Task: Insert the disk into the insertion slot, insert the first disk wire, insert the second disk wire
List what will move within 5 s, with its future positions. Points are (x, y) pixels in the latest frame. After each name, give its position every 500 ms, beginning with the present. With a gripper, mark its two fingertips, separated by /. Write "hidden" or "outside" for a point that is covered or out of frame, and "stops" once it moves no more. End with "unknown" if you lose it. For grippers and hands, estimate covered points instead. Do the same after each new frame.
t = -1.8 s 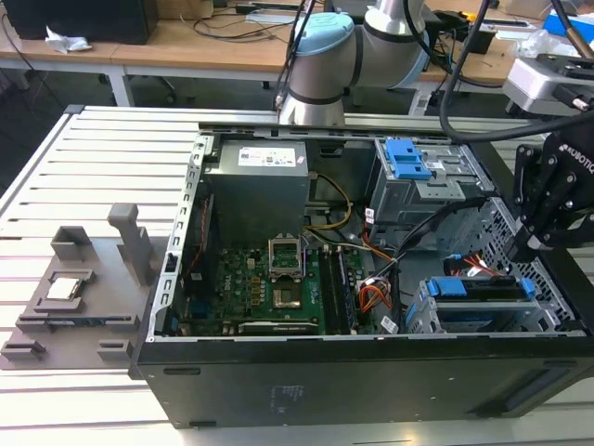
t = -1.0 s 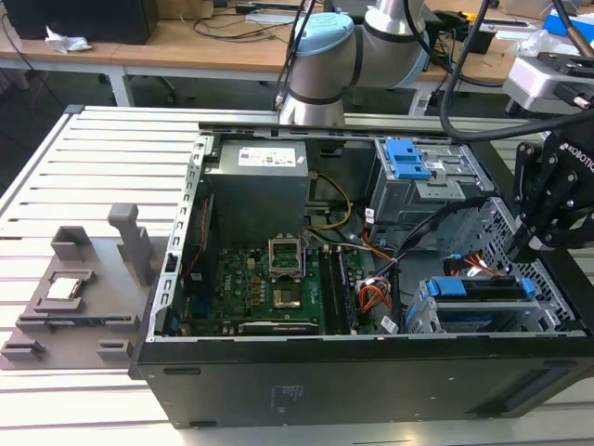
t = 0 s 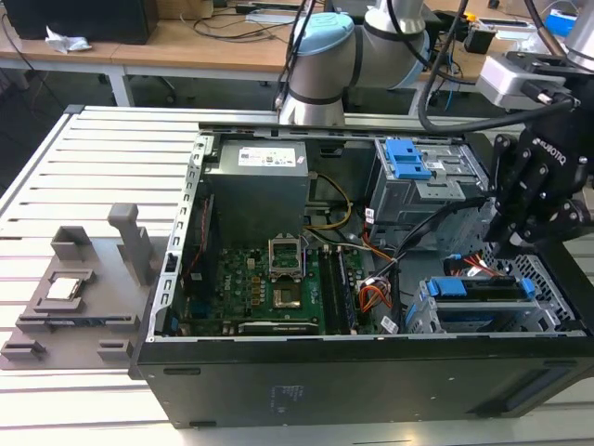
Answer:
gripper: (496, 235)/(506, 249) (487, 235)/(497, 249) (469, 238)/(478, 252) (452, 239)/(460, 253) (448, 240)/(457, 254) (449, 244)/(461, 257) (449, 244)/(461, 256) (448, 242)/(459, 255) (447, 246)/(458, 258) (449, 247)/(461, 260) (452, 251)/(463, 263)

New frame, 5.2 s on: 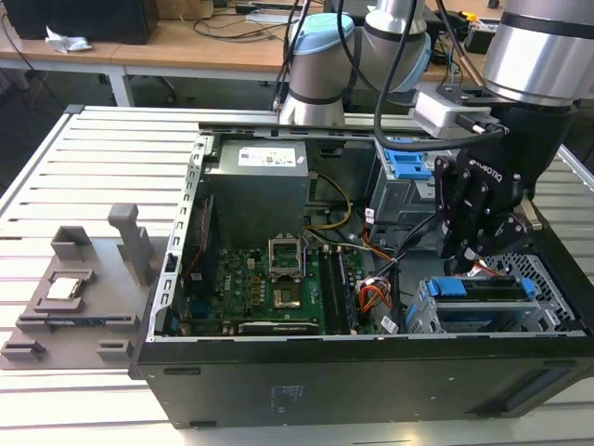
black disk connector with blue wire: (455, 267) (455, 267) (455, 268) (463, 272) (469, 278) (473, 286) (475, 286) (477, 285) (478, 283) (479, 282) (475, 279)
gripper: (453, 253)/(465, 265) (456, 256)/(463, 263) (457, 257)/(463, 263) (468, 257)/(474, 264) (476, 269)/(482, 276) (478, 273)/(485, 280) (476, 271)/(487, 283) (480, 275)/(483, 278) (480, 275)/(483, 279) (483, 270)/(487, 273) (479, 264)/(482, 267)

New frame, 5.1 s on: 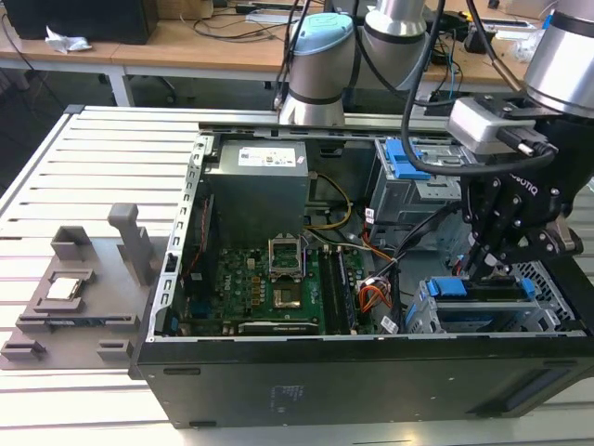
gripper: (479, 264)/(482, 267) (477, 266)/(479, 269) (486, 266)/(488, 269) (489, 269)/(491, 273) stops

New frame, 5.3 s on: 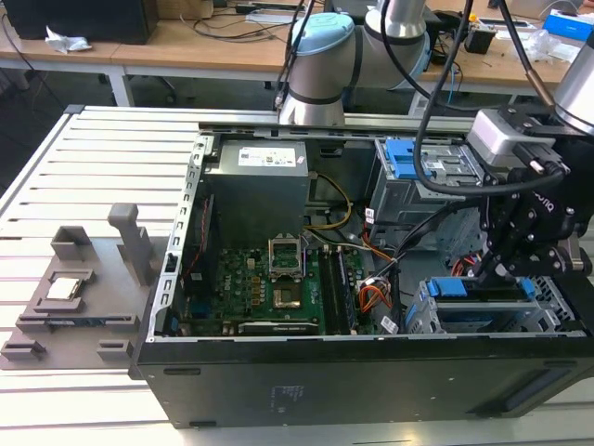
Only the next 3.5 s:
gripper: (490, 271)/(493, 275) (490, 273)/(492, 276) (491, 266)/(497, 275) (493, 265)/(495, 269) (487, 270)/(487, 271) (485, 274)/(485, 274) (495, 259)/(495, 260) (501, 250)/(502, 250)

